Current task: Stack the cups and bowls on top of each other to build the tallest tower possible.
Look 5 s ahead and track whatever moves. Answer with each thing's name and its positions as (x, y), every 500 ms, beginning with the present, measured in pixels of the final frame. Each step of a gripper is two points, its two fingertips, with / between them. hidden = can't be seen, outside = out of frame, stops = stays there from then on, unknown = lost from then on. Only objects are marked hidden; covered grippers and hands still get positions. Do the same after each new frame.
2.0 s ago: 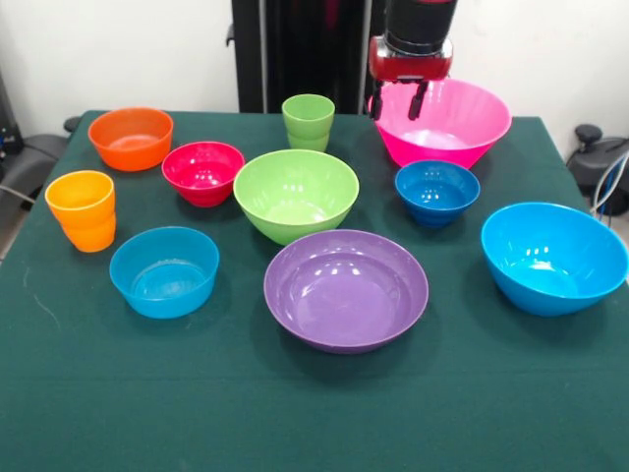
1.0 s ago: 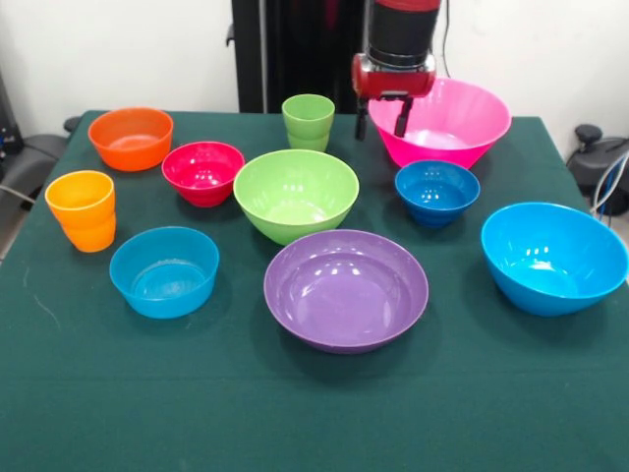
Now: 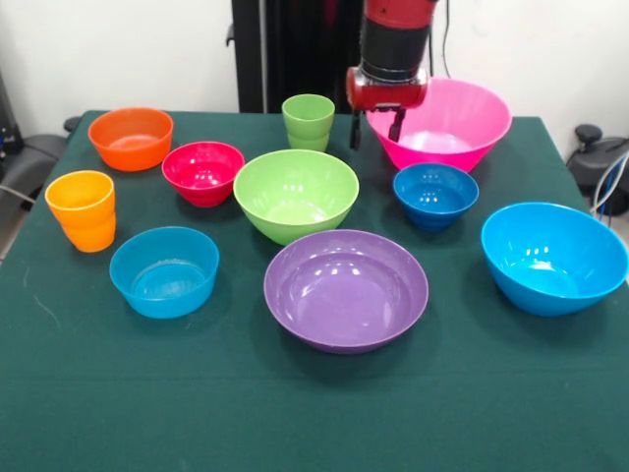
large pink bowl: (439, 125) (447, 127) (457, 128) (462, 125) (468, 110) (481, 85) (495, 62) (488, 60) (479, 69) (491, 76) (531, 85)
gripper: (390, 147)/(363, 148) (401, 153)/(377, 155) (404, 147)/(391, 148) (407, 137)/(397, 137) (414, 100)/(414, 100) (426, 71)/(426, 71) (437, 50)/(437, 50) (420, 49)/(420, 49) (408, 60)/(408, 60) (422, 66)/(422, 66) (465, 80)/(465, 80)

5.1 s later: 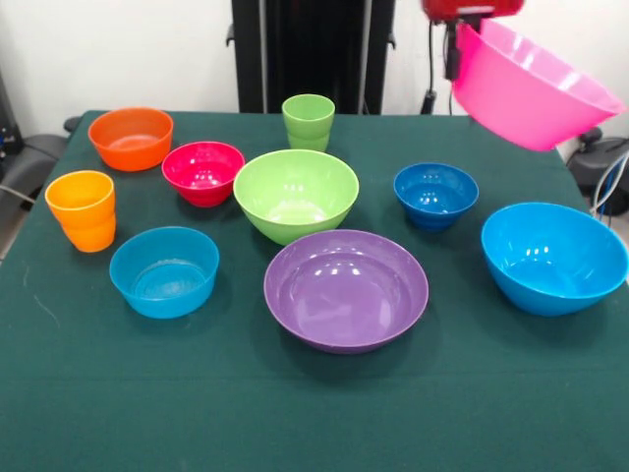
large pink bowl: (536, 86) (601, 130) (605, 179) (550, 194) (444, 185) (394, 182) (395, 191) (416, 206) (413, 219) (410, 222) (408, 225)
shallow purple bowl: (346, 291) (346, 291) (346, 291) (346, 291) (346, 291) (346, 291) (346, 291) (346, 291) (348, 291) (358, 291) (368, 290)
gripper: (451, 74)/(451, 74) (513, 107)/(513, 107) (541, 165)/(541, 165) (505, 189)/(505, 189) (389, 175)/(389, 175) (304, 167)/(304, 167) (306, 176)/(306, 176) (338, 197)/(338, 197) (337, 214)/(337, 214) (331, 223)/(331, 223) (331, 232)/(331, 232)

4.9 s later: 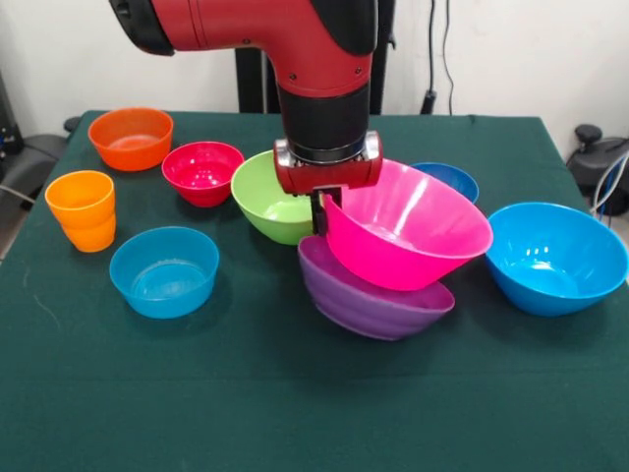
large pink bowl: (405, 224) (419, 230) (435, 227) (443, 217) (448, 221) (441, 230) (421, 242) (384, 257) (371, 257) (380, 245) (390, 258)
shallow purple bowl: (374, 288) (348, 297) (342, 300) (342, 300) (342, 300) (342, 300) (342, 300) (342, 300) (344, 299) (355, 292) (369, 287)
gripper: (331, 233)/(331, 233) (341, 237)/(341, 237) (353, 224)/(353, 224) (361, 215)/(361, 215) (363, 215)/(363, 215) (351, 227)/(351, 227) (328, 242)/(328, 242) (294, 263)/(294, 263) (286, 263)/(286, 263) (302, 245)/(302, 245) (313, 275)/(313, 275)

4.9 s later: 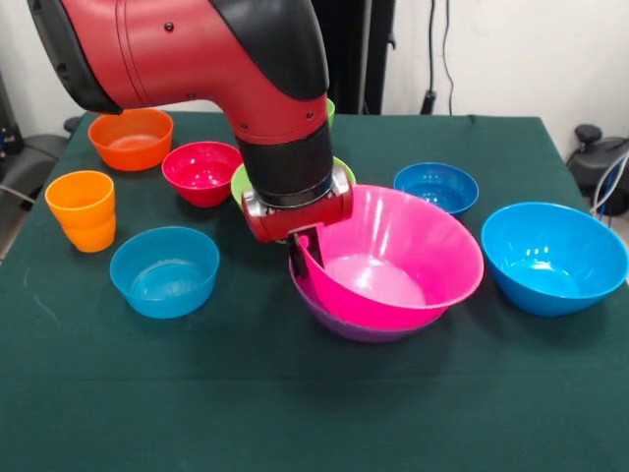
large pink bowl: (389, 257) (394, 268) (410, 273) (417, 273) (414, 273) (409, 275) stops
shallow purple bowl: (369, 286) (376, 290) (393, 293) (400, 294) stops
gripper: (313, 273)/(313, 273) (319, 288)/(319, 288) (346, 291)/(346, 291) (377, 283)/(340, 296) (375, 277)/(338, 290) (338, 211)/(296, 222) (313, 157)/(267, 164) (325, 147)/(278, 154) (379, 179)/(335, 187) (383, 201)/(383, 201) (368, 199)/(368, 199)

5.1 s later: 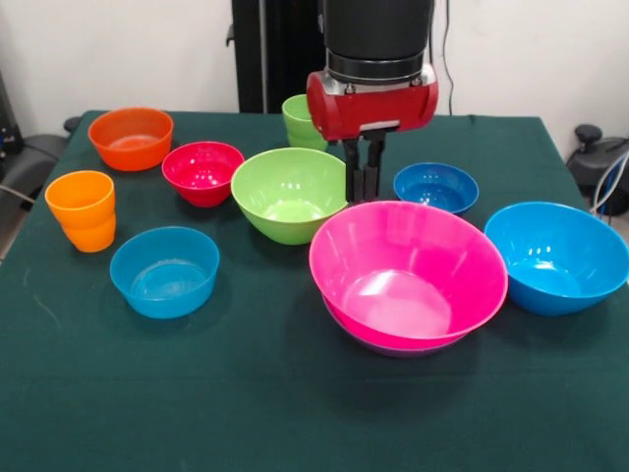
shallow purple bowl: (399, 294) (399, 294) (399, 294) (399, 294) (399, 294) (399, 294) (399, 294) (399, 294) (401, 296) (402, 301) (399, 309)
gripper: (368, 199)/(368, 199) (359, 215)/(359, 215) (377, 253)/(377, 253) (399, 273)/(399, 273) (398, 279)/(398, 279) (386, 288)/(386, 288) (369, 302)/(369, 302) (370, 319)/(370, 319) (383, 330)/(383, 330) (384, 336)/(384, 336) (380, 346)/(380, 346)

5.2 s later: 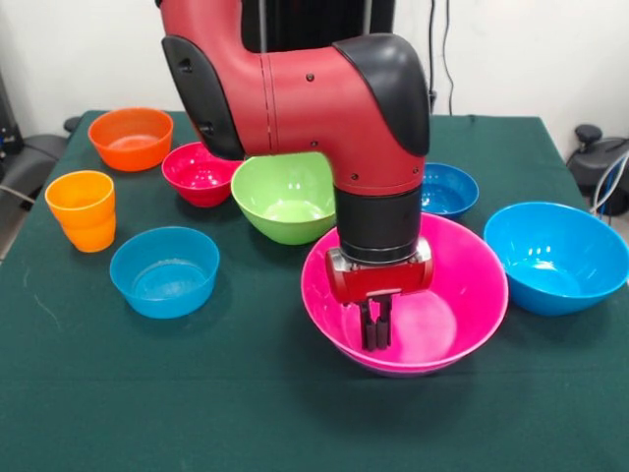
large pink bowl: (404, 290) (392, 295) (385, 298) (370, 304) (361, 308) stops
shallow purple bowl: (398, 313) (388, 317) (381, 319) (367, 325) (359, 330) stops
gripper: (378, 347)/(378, 347) (362, 350)/(362, 350) (343, 350)/(343, 350) (325, 352)/(325, 352) (318, 361)/(318, 361) (324, 369)/(324, 369) (320, 356)/(320, 356) (317, 283)/(317, 283) (338, 188)/(338, 188) (381, 130)/(381, 130) (436, 88)/(436, 88)

